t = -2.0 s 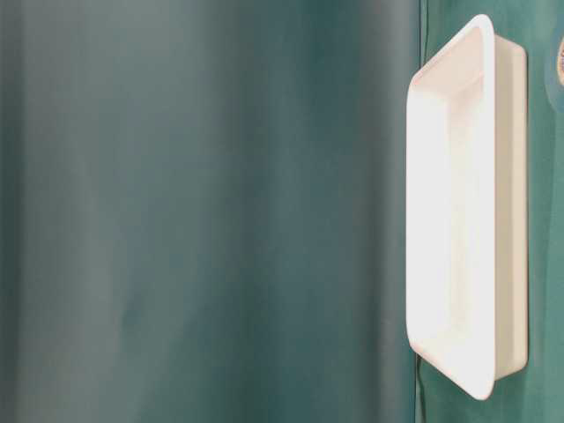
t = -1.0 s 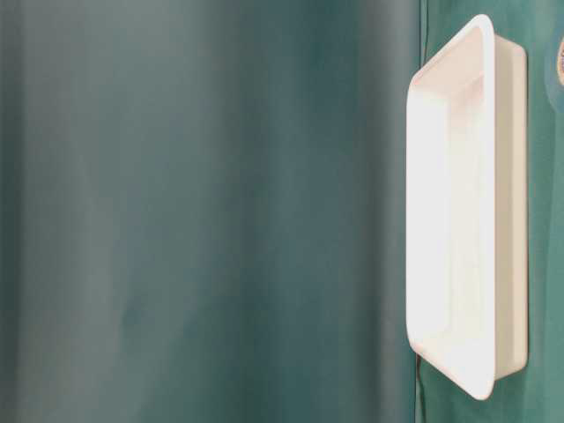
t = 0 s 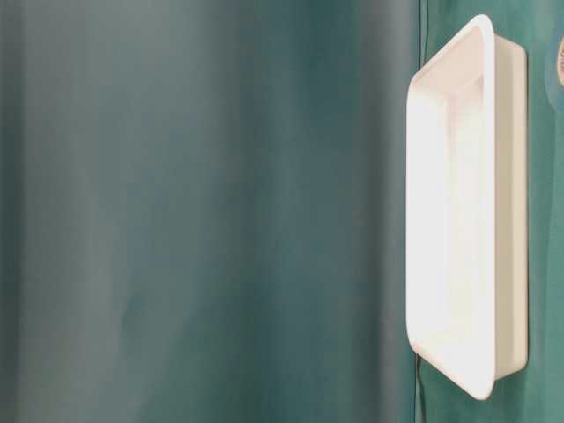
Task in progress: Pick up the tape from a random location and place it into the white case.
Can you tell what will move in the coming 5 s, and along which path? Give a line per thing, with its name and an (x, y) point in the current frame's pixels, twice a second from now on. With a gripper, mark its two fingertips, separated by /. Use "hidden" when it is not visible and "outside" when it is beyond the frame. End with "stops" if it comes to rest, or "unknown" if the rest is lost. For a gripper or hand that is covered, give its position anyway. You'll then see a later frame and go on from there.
left gripper: outside outside outside (28, 339)/(18, 421) (33, 302)/(14, 404) (126, 277)/(103, 394) (199, 279)/(195, 398) (264, 285)/(283, 404) (330, 292)/(371, 411) outside outside

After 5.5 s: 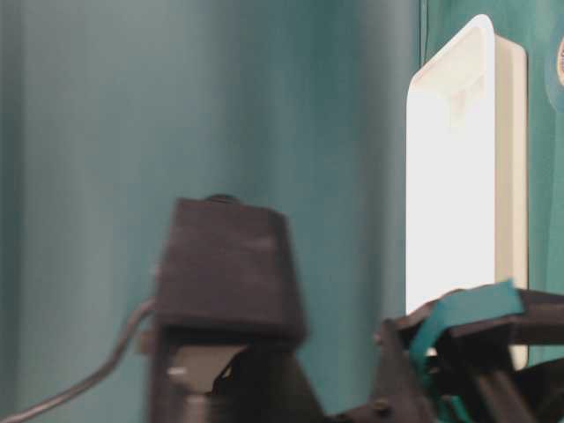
blue tape roll: hidden hidden hidden hidden hidden hidden hidden (53, 416) (7, 412) (7, 412) (105, 354)
left gripper: outside outside outside outside outside outside outside (116, 398)/(75, 421) (37, 384)/(0, 421) (37, 384)/(0, 421) (131, 326)/(112, 352)

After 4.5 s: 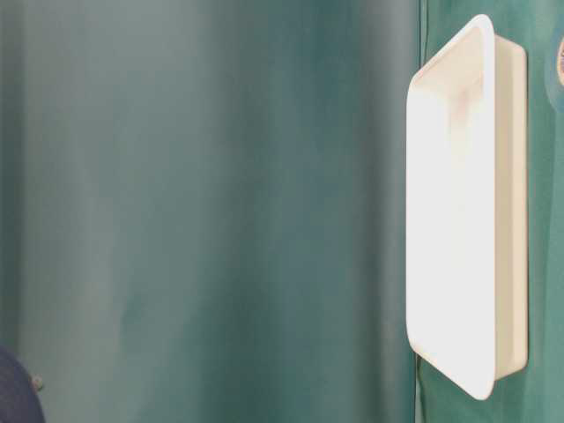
blue tape roll: (7, 412) (105, 354) (181, 329) (201, 326) (226, 287) (233, 195) (238, 185) (256, 188) (328, 199) (385, 217) (423, 227)
left gripper: (37, 384)/(0, 421) (131, 326)/(112, 352) (191, 320)/(185, 330) (204, 323)/(201, 328) (229, 285)/(225, 288) (236, 195)/(232, 198) (242, 185)/(238, 189) (259, 189)/(255, 192) (332, 200)/(327, 203) (387, 217)/(383, 220) (424, 227)/(421, 231)

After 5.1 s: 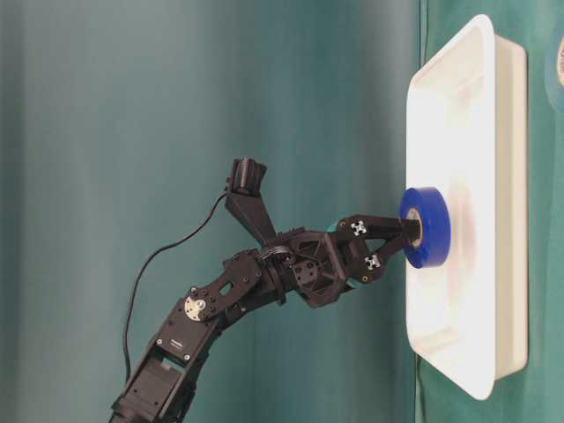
blue tape roll: (425, 227) (442, 225) (462, 222) stops
left gripper: (426, 227)/(423, 231) (427, 226)/(431, 229) (423, 226)/(429, 228) (366, 229)/(372, 231) (289, 233)/(295, 236) (279, 228)/(285, 232) (271, 241)/(278, 249) (251, 271)/(261, 287) (233, 407)/(236, 421) outside outside

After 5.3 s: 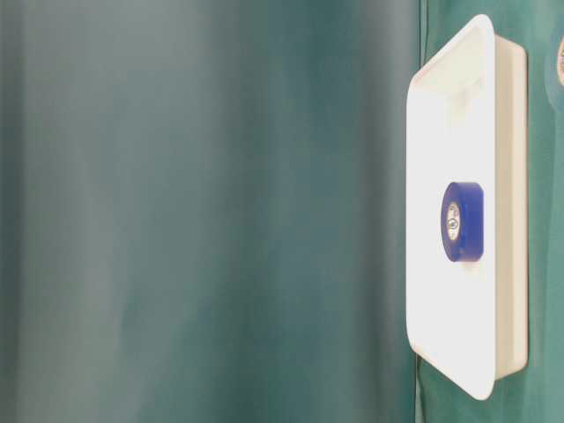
right gripper: outside outside outside (214, 63)/(231, 0) (216, 246)/(239, 220) (226, 255)/(250, 230) (300, 228)/(331, 198) (352, 204)/(390, 170) (360, 201)/(399, 168) (415, 213)/(469, 184) (520, 206)/(558, 181)

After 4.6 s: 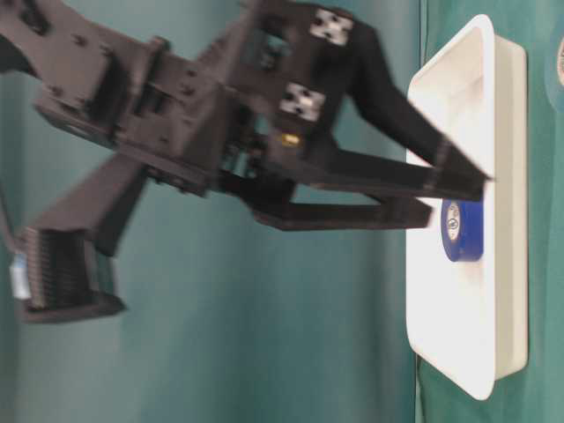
red tape roll: hidden hidden hidden hidden hidden hidden (516, 205) (454, 201) (350, 195) (247, 188) (226, 187)
right gripper: (429, 216)/(486, 188) (531, 206)/(562, 182) (558, 211)/(562, 188) (562, 211)/(562, 194) (562, 211)/(562, 198) (562, 211)/(562, 198) (533, 208)/(560, 196) (449, 202)/(488, 190) (344, 195)/(373, 183) (239, 189)/(258, 176) (217, 188)/(234, 174)

